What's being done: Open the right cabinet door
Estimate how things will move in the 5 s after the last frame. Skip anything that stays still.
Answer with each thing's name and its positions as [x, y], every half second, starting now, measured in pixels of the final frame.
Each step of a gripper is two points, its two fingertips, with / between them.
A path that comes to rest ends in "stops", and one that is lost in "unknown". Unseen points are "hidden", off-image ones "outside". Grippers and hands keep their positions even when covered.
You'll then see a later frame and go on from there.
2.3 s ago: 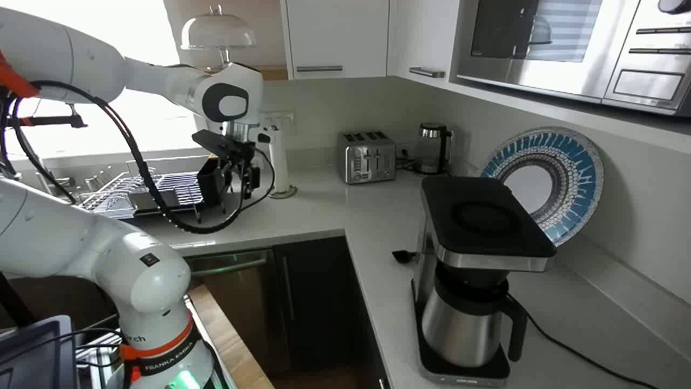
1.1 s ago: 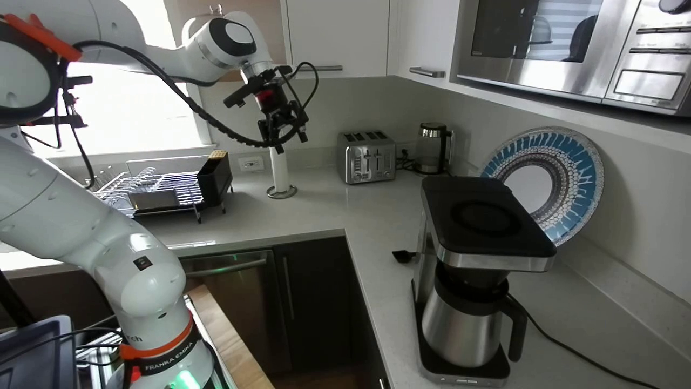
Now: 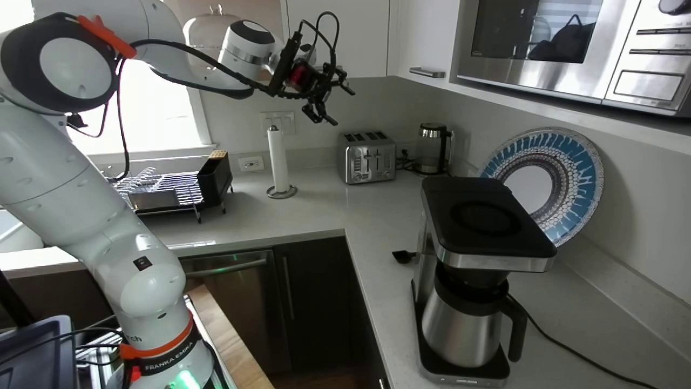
white cabinet door with metal handle: [425, 41] [425, 41] [425, 41] [425, 41] [425, 41] [425, 41] [425, 41] [425, 41] [421, 41] [417, 41] [404, 41]
gripper: [354, 94]/[338, 123] [389, 67]/[382, 101] [408, 63]/[406, 97] [412, 58]/[410, 93] [430, 54]/[428, 89] [436, 58]/[434, 77] [433, 64]/[432, 79] [435, 63]/[433, 78] [436, 69]/[435, 76] [429, 69]/[428, 76] [400, 69]/[399, 76]

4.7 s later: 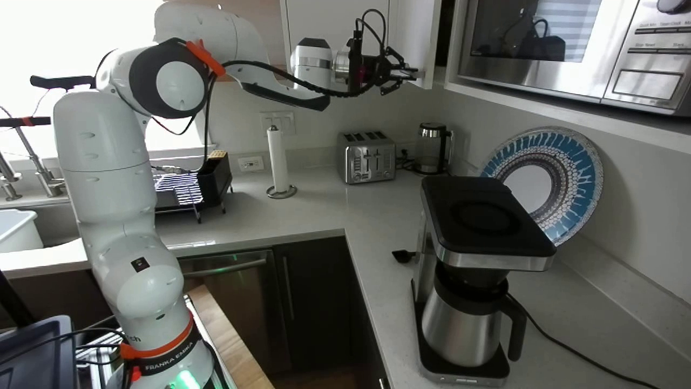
white cabinet door with metal handle: [415, 41] [395, 41] [377, 41] [364, 40] stops
gripper: [418, 69]/[416, 76] [383, 69]/[382, 76] [351, 69]/[351, 75] [328, 59]/[328, 73] [321, 39]/[319, 66] [312, 15]/[303, 42] [299, 51]/[286, 73] [305, 39]/[292, 64] [323, 36]/[305, 60] [346, 39]/[322, 61] [345, 26]/[321, 47]

